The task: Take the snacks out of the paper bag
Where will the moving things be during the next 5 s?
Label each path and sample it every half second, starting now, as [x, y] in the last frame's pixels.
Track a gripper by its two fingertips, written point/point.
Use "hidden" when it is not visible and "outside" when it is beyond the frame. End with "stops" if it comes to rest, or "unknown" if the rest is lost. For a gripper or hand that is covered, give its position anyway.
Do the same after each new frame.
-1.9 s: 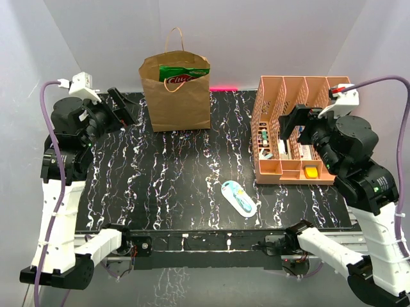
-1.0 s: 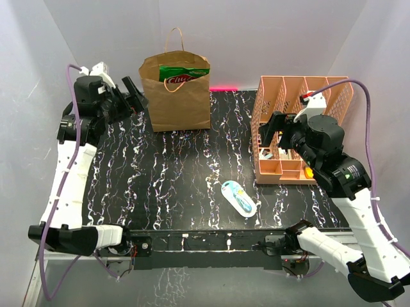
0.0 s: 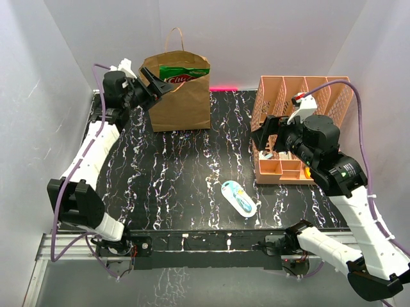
brown paper bag: [177, 93] [177, 93] [177, 94] [171, 110] [158, 134] [143, 153] [143, 153] [145, 155] [158, 155] [165, 155] [166, 155]
green Chuba chips bag: [183, 85] [183, 85] [180, 86] [170, 105] [156, 129] [141, 148] [141, 148] [143, 150] [158, 149] [164, 147] [166, 147]
blue Burts crisp packet: hidden hidden hidden [158, 126] [151, 138] [139, 158] [139, 158] [141, 160] [148, 163] [152, 163] [154, 163]
robot's left gripper: [162, 96]/[173, 86] [170, 86]/[174, 79] [172, 86]/[172, 86] [153, 114]/[153, 114] [118, 151]/[118, 151] [100, 156]/[100, 156] [105, 158]/[107, 156] [107, 168]/[116, 156] [110, 167]/[122, 149] [119, 149]/[135, 132] [112, 142]/[117, 132]
robot's right gripper: [251, 133]/[274, 131] [250, 134]/[273, 132] [250, 134]/[273, 132] [239, 136]/[260, 132] [214, 134]/[231, 130] [176, 107]/[193, 105] [151, 100]/[164, 100] [155, 97]/[156, 97] [191, 118]/[191, 118] [203, 126]/[203, 126] [205, 128]/[206, 128]

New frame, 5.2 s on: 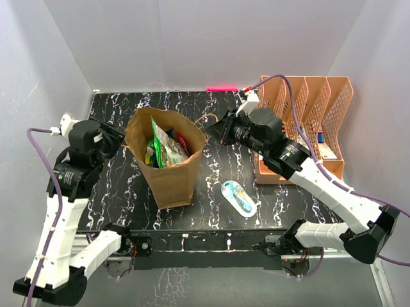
brown paper bag: [166, 155] [166, 155] [165, 154] [161, 152] [136, 150] [150, 165] [151, 165] [151, 166] [149, 166] [146, 166] [142, 171]
green Chuba chips bag: [167, 146] [168, 146] [167, 145] [165, 137] [150, 131] [165, 150] [167, 152] [167, 153] [165, 154] [160, 154] [147, 144]
blue Burts crisp packet: [154, 163] [154, 163] [154, 163] hidden [140, 141] [147, 157] [145, 159] [146, 159] [144, 162] [139, 167] [132, 172]
robot's left gripper: [116, 138]/[121, 129] [111, 149]/[116, 136] [117, 138]/[120, 131] [108, 114]/[108, 114] [96, 97]/[96, 97] [121, 122]/[121, 122] [123, 124]/[123, 124] [123, 125]/[123, 125] [124, 127]/[124, 127] [118, 132]/[118, 132] [104, 139]/[104, 139]
robot's right gripper: [206, 128]/[207, 128] [207, 128]/[207, 128] [207, 129]/[207, 129] [203, 130]/[203, 130] [176, 125]/[176, 125] [189, 158]/[191, 157] [207, 142]/[230, 140] [164, 138]/[186, 139] [163, 150]/[175, 152] [156, 148]/[156, 148] [137, 135]/[137, 135]

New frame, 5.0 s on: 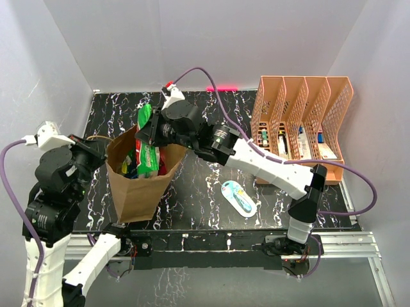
brown paper bag: [142, 171] [140, 171] [134, 174] [131, 174] [131, 173] [133, 173] [134, 172] [138, 170] [145, 160] [141, 159] [140, 159]
green Chuba chips bag: [147, 143] [159, 101] [217, 93] [210, 88] [190, 88] [202, 114] [206, 122] stops
blue Burts crisp packet: [132, 172] [138, 164] [137, 169] [136, 171] [136, 171] [136, 171] [136, 171] [139, 166] [138, 150] [138, 153] [137, 154]
robot's left gripper: [102, 140]/[102, 140] [97, 141]/[97, 141] [84, 140]/[84, 140] [82, 142]/[82, 142] [85, 140]/[85, 140] [91, 139]/[91, 139] [100, 137]/[100, 137] [105, 132]/[105, 132] [108, 123]/[108, 123] [108, 133]/[108, 133] [112, 130]/[112, 130]
robot's right gripper: [135, 133]/[136, 133] [155, 77]/[156, 77] [219, 54]/[220, 54] [209, 71]/[210, 71] [193, 72]/[194, 72] [215, 120]/[217, 122] [216, 143]/[231, 148] [194, 137]/[208, 135] [182, 139]/[195, 139] [174, 119]/[185, 121] [174, 109]/[177, 110]

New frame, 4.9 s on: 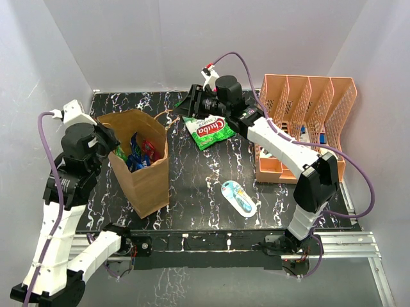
brown paper bag: [139, 159] [145, 159] [149, 155] [151, 154] [153, 153] [153, 153] [151, 153] [144, 148] [134, 146] [144, 160] [145, 164]
blue Burts crisp packet: [136, 153] [141, 154] [157, 150] [159, 150] [161, 150] [161, 150] [160, 149] [153, 143] [135, 141] [144, 156] [145, 161]
robot's left gripper: [112, 130]/[112, 130] [113, 125]/[114, 125] [100, 149]/[119, 134] [98, 137]/[124, 126] [91, 142]/[112, 134] [99, 129]/[108, 125] [97, 123]/[101, 122] [94, 87]/[94, 87] [114, 108]/[114, 108] [133, 130]/[133, 130] [135, 136]/[135, 136]
robot's right gripper: [173, 110]/[179, 111] [188, 116]/[189, 116] [199, 121]/[200, 121] [203, 122]/[204, 122] [209, 127]/[210, 127] [211, 130]/[211, 129] [210, 131]/[210, 131] [190, 133]/[190, 133] [174, 159]/[174, 159] [185, 184]/[193, 181] [193, 178]/[205, 157]

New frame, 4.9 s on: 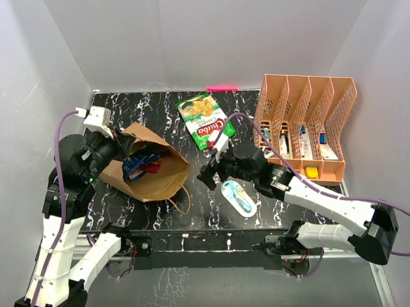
blue Burts crisp packet: [145, 161] [145, 161] [144, 161] [143, 161] [142, 162] [140, 163] [137, 163] [158, 161] [187, 157] [210, 155] [217, 150]
robot's left gripper: [135, 136]/[135, 136] [139, 138]/[139, 138] [140, 140]/[140, 140] [139, 140]/[139, 140] [138, 139]/[138, 139] [137, 139]/[137, 139] [130, 140]/[130, 140] [127, 141]/[127, 141] [126, 143]/[126, 143] stops
robot's right gripper: [196, 177]/[210, 157] [164, 190]/[159, 169] [157, 171]/[152, 158] [158, 170]/[153, 156] [155, 162]/[151, 150] [151, 153]/[151, 152] [143, 143]/[143, 143] [155, 137]/[155, 136] [201, 130]/[201, 130] [219, 141]/[219, 141] [223, 139]/[223, 139]

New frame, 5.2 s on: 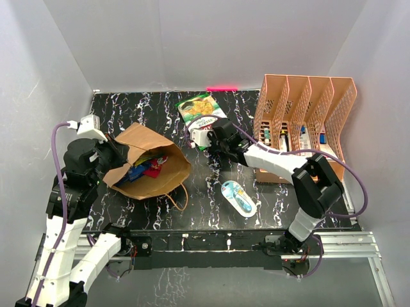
blue Burts crisp packet: [217, 147] [214, 135] [210, 128] [207, 125] [206, 123] stops
robot's left gripper: [127, 146]/[127, 146] [129, 146]/[129, 146] [133, 146]/[133, 146] [135, 146]/[135, 146] [135, 146]/[135, 146] [136, 149]/[136, 149] [134, 153]/[134, 153] [132, 156]/[132, 156] [133, 157]/[133, 157] stops
robot's right gripper: [222, 134]/[222, 134] [216, 117]/[216, 117] [206, 113]/[205, 113] [199, 114]/[199, 104] [199, 114]/[207, 97] [184, 148]/[196, 129] [169, 175]/[172, 149] [154, 201]/[149, 178] [146, 189]/[142, 173] [146, 180]/[145, 168] [143, 166]/[143, 157]

